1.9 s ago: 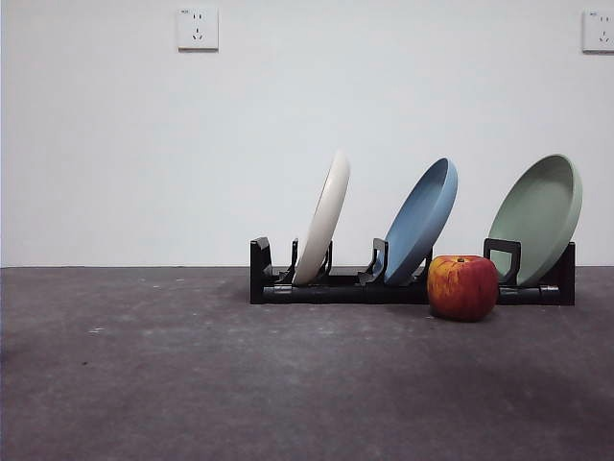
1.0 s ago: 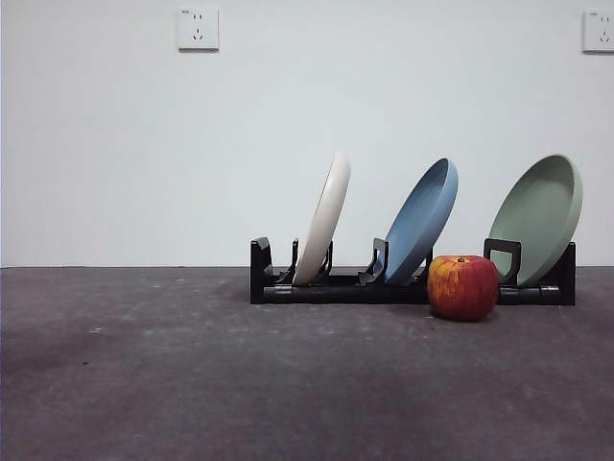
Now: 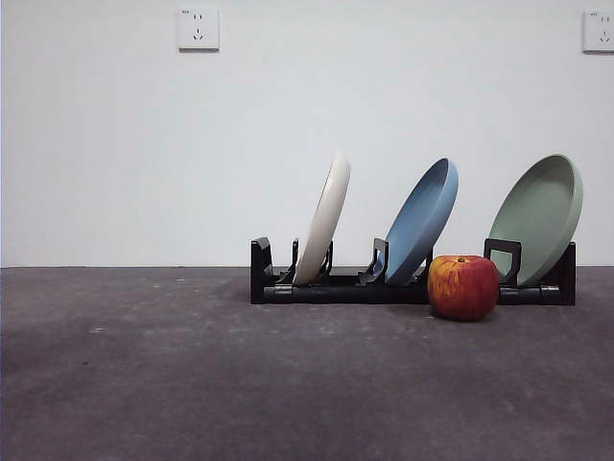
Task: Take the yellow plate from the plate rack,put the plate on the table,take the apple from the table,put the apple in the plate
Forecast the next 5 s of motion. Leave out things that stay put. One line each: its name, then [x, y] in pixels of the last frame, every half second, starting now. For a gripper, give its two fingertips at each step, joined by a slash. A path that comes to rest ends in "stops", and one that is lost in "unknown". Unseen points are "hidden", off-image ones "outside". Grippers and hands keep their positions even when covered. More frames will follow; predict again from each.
cream-colored plate: [322, 218] [322, 218] [322, 218] [322, 218] [322, 218] [315, 169] [285, 139] [274, 203] [296, 300] [308, 332] [312, 340]
left gripper: outside outside [266, 75]/[319, 34] [298, 161]/[352, 137] [326, 183]/[351, 178] [327, 124]/[339, 126] [309, 103]/[318, 108] [307, 197]/[314, 206] [328, 317]/[334, 326] [343, 335]/[351, 369] outside

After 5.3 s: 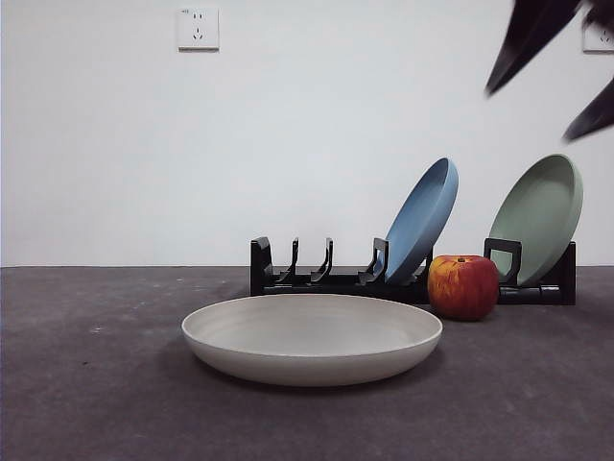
red and yellow apple: [462, 287] [462, 287] [463, 287] [459, 281] [362, 221] [315, 307] stops
right gripper: [487, 94]/[564, 140] [422, 242]/[495, 253] [418, 286]/[491, 290] [421, 296]/[484, 297] [320, 238]/[389, 240] [272, 333]/[347, 324] [264, 273]/[346, 278] [405, 84]/[489, 138] outside outside outside

